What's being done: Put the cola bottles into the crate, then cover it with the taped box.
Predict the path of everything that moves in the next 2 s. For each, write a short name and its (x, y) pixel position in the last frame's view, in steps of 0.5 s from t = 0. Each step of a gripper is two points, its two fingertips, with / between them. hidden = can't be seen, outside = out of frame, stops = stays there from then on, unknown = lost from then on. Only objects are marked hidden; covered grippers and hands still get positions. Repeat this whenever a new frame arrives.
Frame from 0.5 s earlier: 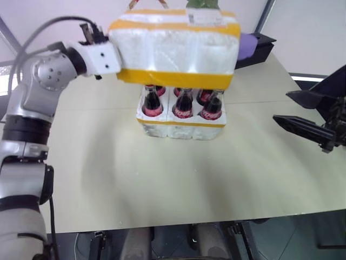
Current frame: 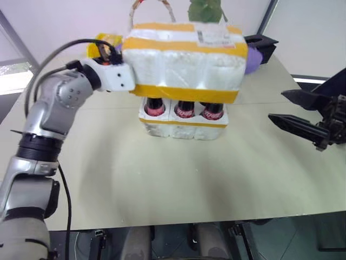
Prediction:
white foam box with yellow tape: (185, 62) (190, 71) (185, 88) stops
left gripper: (132, 49)/(134, 55) (139, 54)/(141, 63) (136, 66)/(139, 83) (120, 94)/(125, 121) (102, 81)/(108, 102)
right gripper: (281, 93)/(268, 115) (280, 93)/(267, 114) (277, 94)/(264, 115) (273, 97)/(261, 117) (269, 108)/(258, 128)

